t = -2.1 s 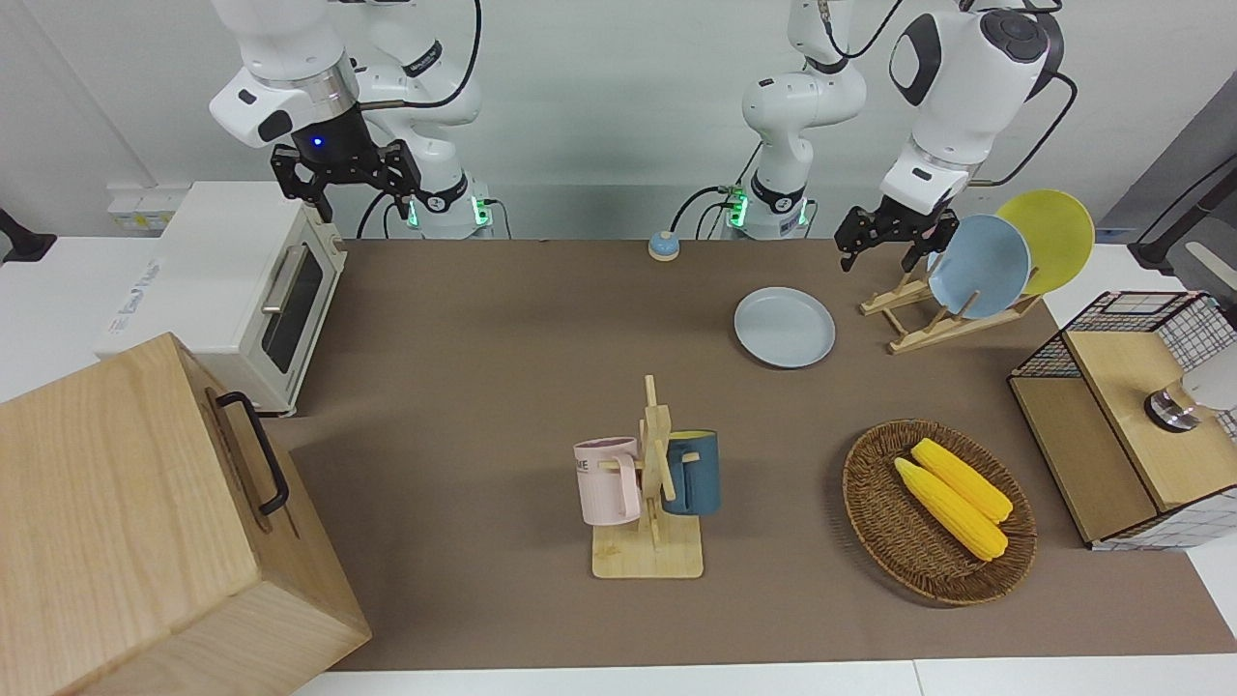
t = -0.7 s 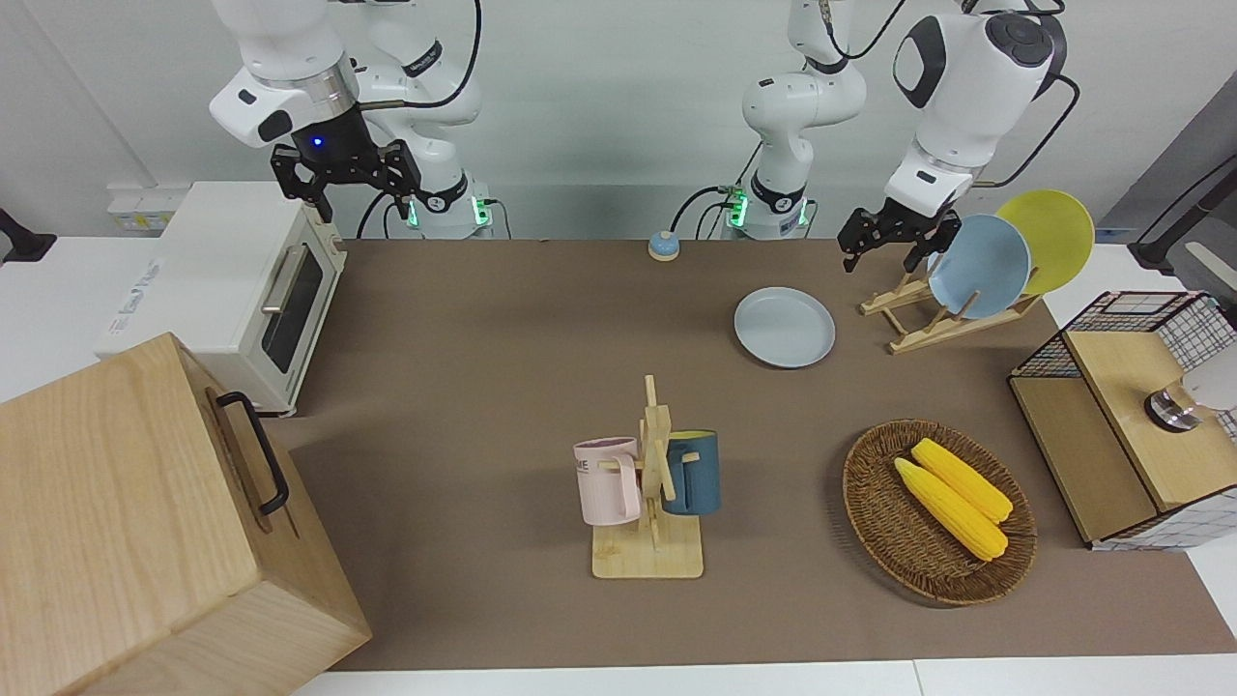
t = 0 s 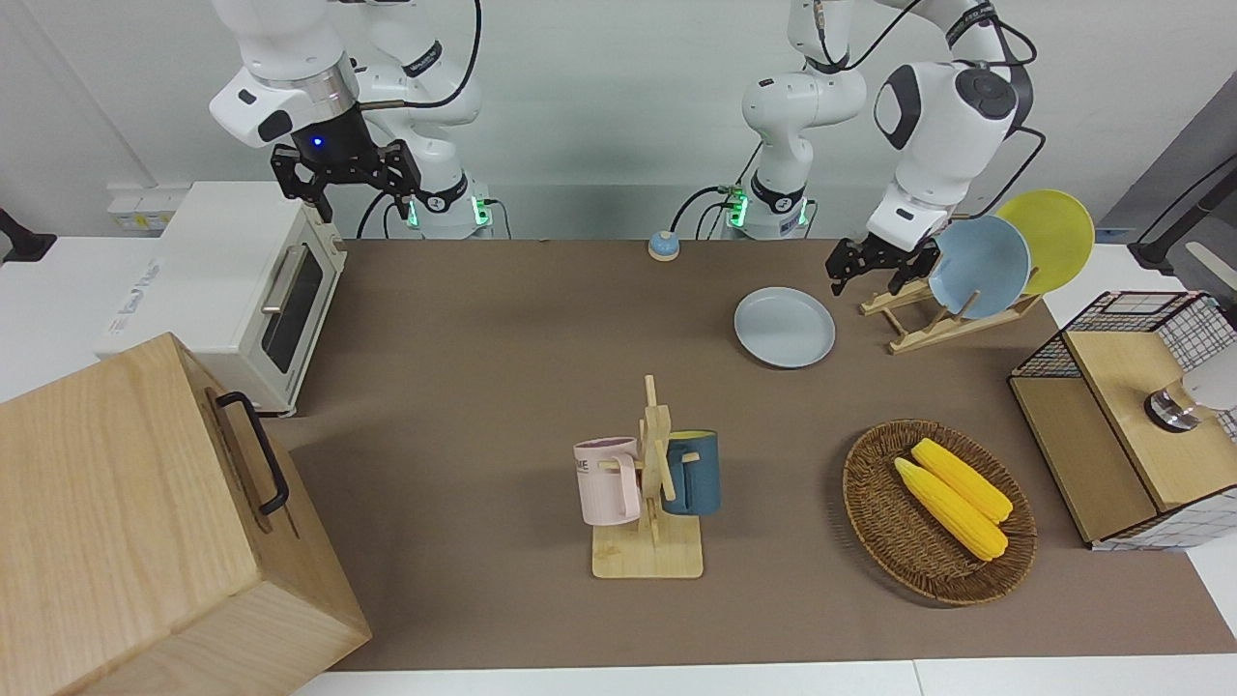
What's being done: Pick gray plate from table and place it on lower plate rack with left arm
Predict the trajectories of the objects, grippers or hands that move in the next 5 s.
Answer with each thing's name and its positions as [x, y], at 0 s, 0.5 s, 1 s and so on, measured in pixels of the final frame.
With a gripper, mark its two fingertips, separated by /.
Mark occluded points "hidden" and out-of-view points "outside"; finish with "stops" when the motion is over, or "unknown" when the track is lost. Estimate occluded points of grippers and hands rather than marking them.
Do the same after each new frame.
gray plate: [785, 327] [785, 327] [785, 327] [785, 327] [785, 327] [782, 329] [781, 332] [782, 335] [783, 338] [793, 323] [807, 301]
robot's left gripper: [828, 305]/[878, 303] [816, 319]/[863, 317] [810, 326]/[855, 324] [805, 335]/[850, 333] [802, 343]/[846, 342] [809, 347]/[836, 346] [819, 348]/[826, 347] [819, 346]/[826, 346] [829, 334]/[834, 334] [841, 319]/[843, 319] [857, 290]/[858, 290]

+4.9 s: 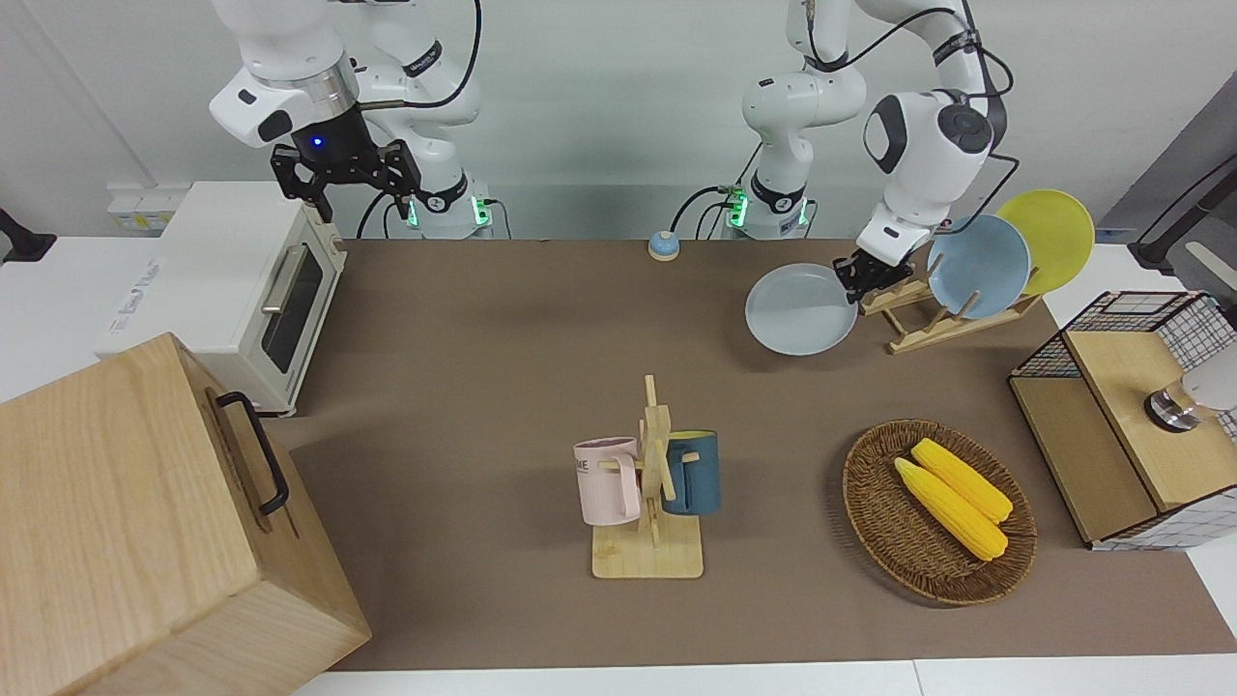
gray plate: [802, 309] [828, 282] [876, 271] [908, 260] [933, 252] [936, 256] [937, 262] [931, 270] [924, 277] [921, 283] [921, 288]
robot's left gripper: [852, 299]/[853, 299] [878, 268]/[880, 268] [934, 252]/[936, 252] [967, 238]/[969, 237] [990, 216]/[993, 215] [984, 215]/[986, 214] [980, 217]/[982, 216] [964, 225]/[966, 224] [955, 237]/[956, 236] [956, 240]/[957, 238] [954, 248]/[955, 247]

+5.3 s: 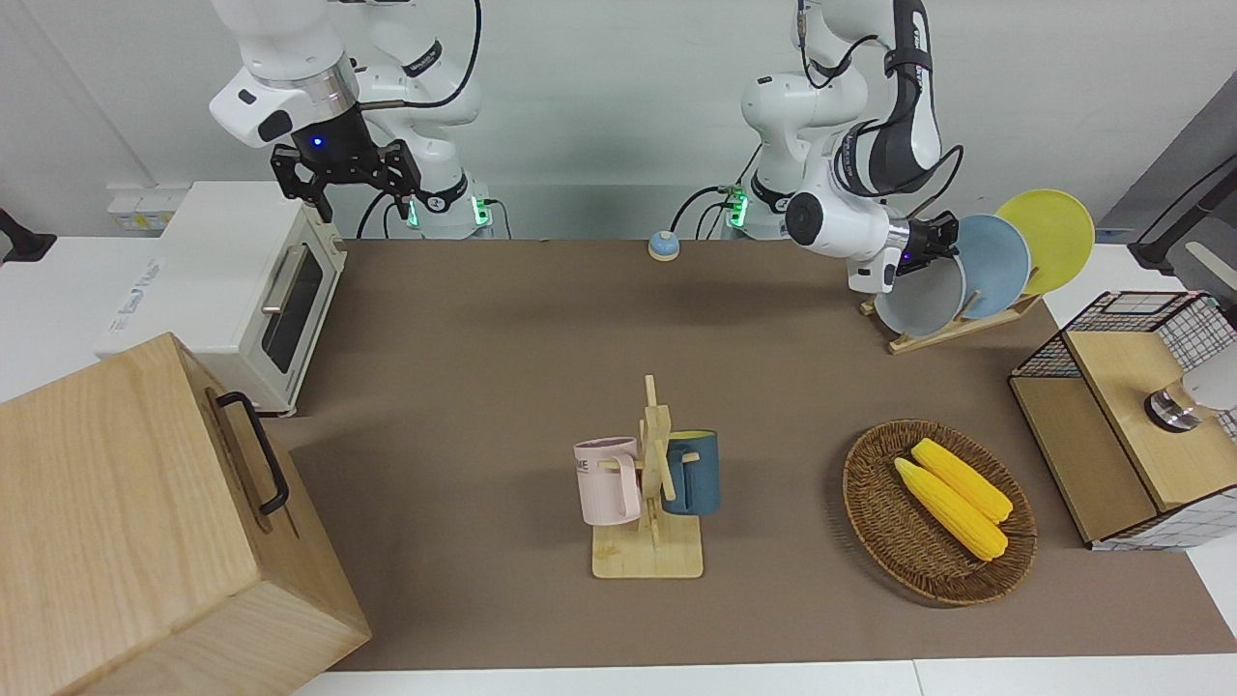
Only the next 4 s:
robot's left gripper: [952, 251]/[954, 249] [942, 262]/[971, 236] [939, 265]/[988, 229] [892, 258]/[948, 235] [855, 254]/[910, 246] [857, 263]/[914, 263] [854, 265]/[912, 266] [857, 265]/[916, 267] [860, 257]/[920, 259]

